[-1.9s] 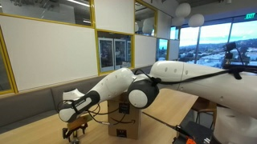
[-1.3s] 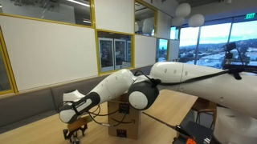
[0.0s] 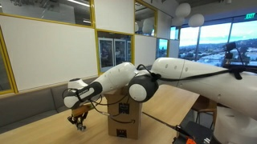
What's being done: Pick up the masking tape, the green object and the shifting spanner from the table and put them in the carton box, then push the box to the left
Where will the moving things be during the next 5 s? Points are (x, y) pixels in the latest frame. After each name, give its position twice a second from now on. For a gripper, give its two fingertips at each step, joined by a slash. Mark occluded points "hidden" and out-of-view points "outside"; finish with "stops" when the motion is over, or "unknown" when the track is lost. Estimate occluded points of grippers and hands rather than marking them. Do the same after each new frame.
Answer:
silver shifting spanner: (82, 128) (82, 109) (82, 94) (90, 81) (104, 73) (117, 73) (128, 84) hidden hidden hidden hidden
open cardboard box: (125, 107) (125, 107) (125, 107) (125, 107) (125, 107) (125, 107) (125, 107) (128, 107) (132, 106) (137, 105) (141, 101)
gripper: (82, 124)/(78, 126) (82, 106)/(79, 108) (80, 90)/(76, 92) (89, 79)/(86, 80) (105, 70)/(102, 71) (117, 70)/(115, 71) (127, 82)/(125, 83) (134, 96)/(131, 97) (138, 106)/(136, 107) (144, 105)/(141, 106) (149, 101)/(147, 102)

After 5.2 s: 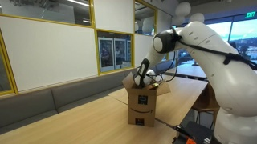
gripper: (151, 100)/(149, 101) (152, 96)/(148, 98) (146, 84)/(138, 88) (140, 71)/(132, 75) (132, 65)/(124, 68) (121, 68)/(113, 70) (111, 80)/(104, 80) (111, 95)/(106, 95) (114, 114)/(110, 117) (118, 117)/(116, 125) (125, 110)/(125, 120)

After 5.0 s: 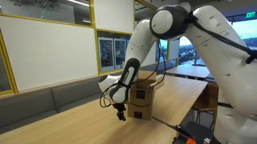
open cardboard box: (141, 96) (142, 94) (145, 93) (151, 91) (156, 89) (157, 89) (159, 88) stops
gripper: (125, 110)/(125, 120) (128, 102)/(129, 112) (134, 95)/(135, 104) (146, 89)/(146, 98) (157, 88)/(155, 97) (161, 88)/(158, 95) (156, 87)/(150, 93) (143, 81)/(135, 86) (137, 76)/(128, 80) (126, 77)/(118, 78) (133, 72)/(126, 72)

